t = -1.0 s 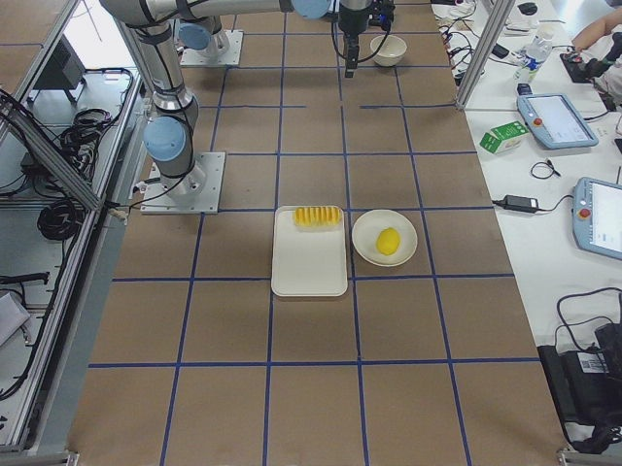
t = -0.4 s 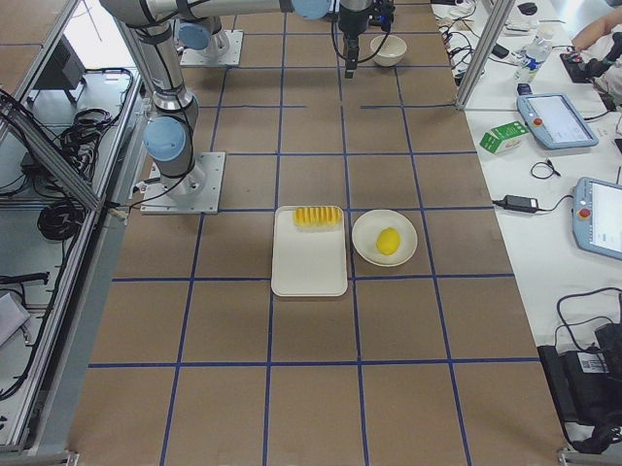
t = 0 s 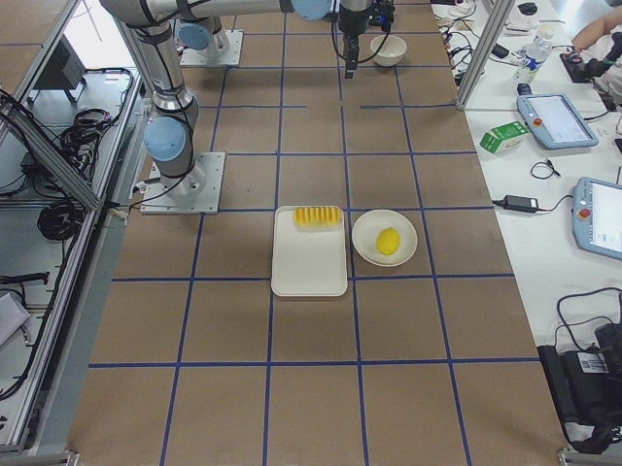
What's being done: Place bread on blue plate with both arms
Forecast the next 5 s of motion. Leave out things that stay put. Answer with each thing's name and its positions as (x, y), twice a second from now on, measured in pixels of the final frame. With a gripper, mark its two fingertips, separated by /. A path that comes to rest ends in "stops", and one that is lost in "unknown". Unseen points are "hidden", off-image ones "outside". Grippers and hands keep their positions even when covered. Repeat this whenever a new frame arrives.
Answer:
right gripper: (349, 78)/(349, 74) (349, 79)/(349, 75) (349, 79)/(349, 76) (349, 98)/(349, 93) (348, 120)/(348, 115) (343, 151)/(343, 146) (330, 194)/(330, 187) (325, 209)/(325, 200) (320, 224)/(320, 213) stops

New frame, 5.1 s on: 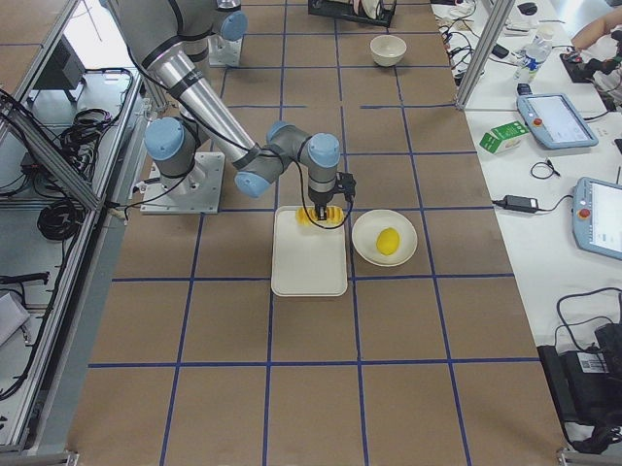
yellow ridged bread: (320, 215) (328, 189) (335, 164) (340, 138) (337, 114) (340, 100) (347, 94) (354, 87) (354, 90) (354, 95) (354, 98)
right gripper: (322, 219)/(322, 212) (330, 194)/(330, 186) (338, 168)/(338, 161) (343, 142)/(343, 135) (339, 117)/(339, 111) (341, 103)/(341, 97) (349, 96)/(349, 91) (356, 90)/(356, 84) (362, 92)/(362, 86) stops
left gripper: outside outside outside (341, 56)/(341, 52) (337, 89)/(337, 84) outside outside outside outside outside outside

